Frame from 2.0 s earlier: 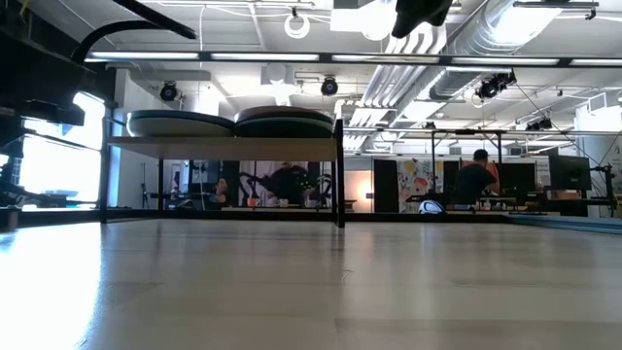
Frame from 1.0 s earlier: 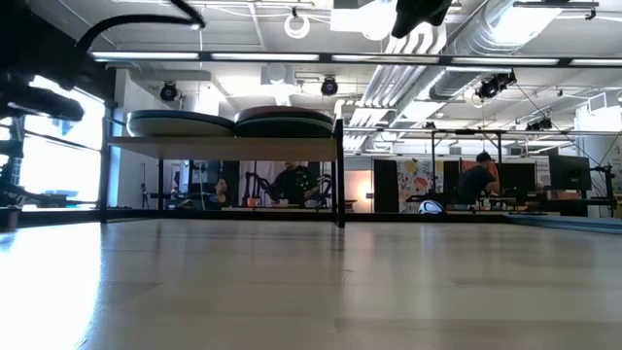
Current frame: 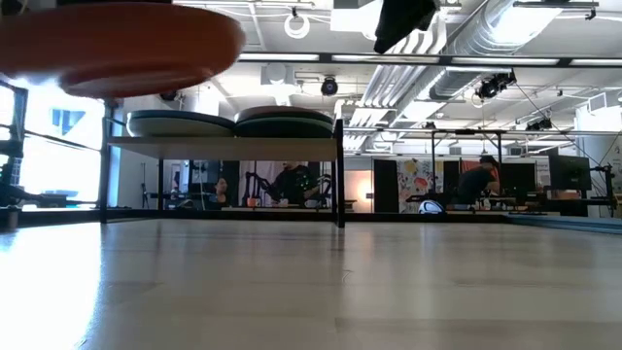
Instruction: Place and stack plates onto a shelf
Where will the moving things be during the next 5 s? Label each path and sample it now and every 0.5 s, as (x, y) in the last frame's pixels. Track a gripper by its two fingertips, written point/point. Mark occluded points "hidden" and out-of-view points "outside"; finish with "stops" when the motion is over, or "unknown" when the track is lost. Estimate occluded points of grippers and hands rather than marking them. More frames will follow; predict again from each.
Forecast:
red plate: (111, 49) (187, 39) (194, 48) (188, 65) (186, 84) (184, 102) (182, 112) stops
robot's left gripper: (113, 89)/(113, 89) (157, 61)/(157, 61) (149, 47)/(149, 47) (140, 70)/(141, 70) (132, 90)/(132, 90) (135, 101)/(135, 101) (132, 101)/(136, 101) (115, 98)/(125, 98) (113, 104)/(122, 105) (116, 109)/(123, 110) (113, 84)/(120, 84)
robot's right gripper: (379, 37)/(378, 49) (360, 78)/(361, 82) (361, 96)/(361, 98) (366, 106)/(364, 106) (374, 113)/(371, 113) stops

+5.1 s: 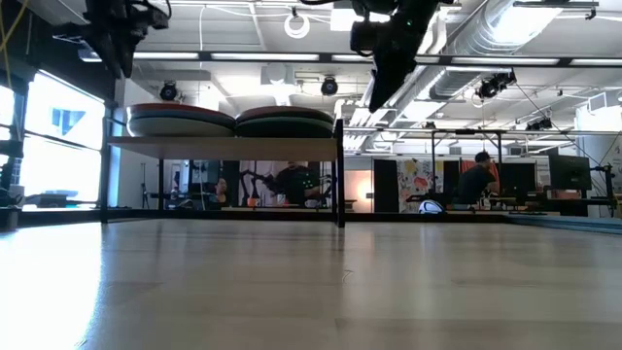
robot's left gripper: (118, 79)/(125, 79) (170, 63)/(173, 59) (195, 51)/(193, 47) (179, 104)/(176, 99) (174, 122)/(171, 119) (175, 134)/(173, 131) (175, 144)/(174, 142) (175, 144)/(174, 142) (175, 132)/(174, 129) (162, 88)/(158, 84) (151, 69)/(144, 64)
robot's right gripper: (371, 108)/(370, 111) (321, 64)/(325, 74) (277, 37)/(284, 50) (275, 50)/(283, 63) (277, 58)/(285, 69) (323, 74)/(328, 81) (424, 50)/(424, 60) (473, 91)/(467, 102) (481, 119)/(475, 128) (488, 144)/(481, 153) (486, 129)/(480, 138)

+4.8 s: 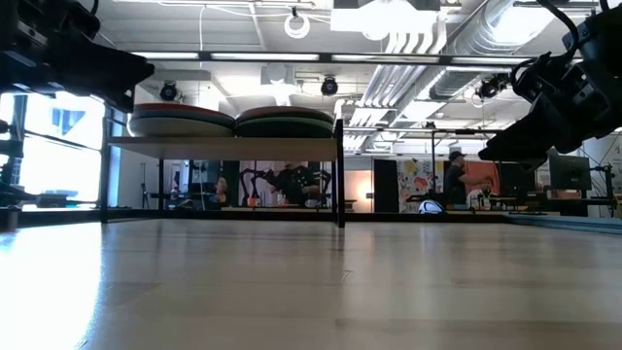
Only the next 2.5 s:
robot's right gripper: (488, 145)/(481, 153) (491, 77)/(482, 89) stops

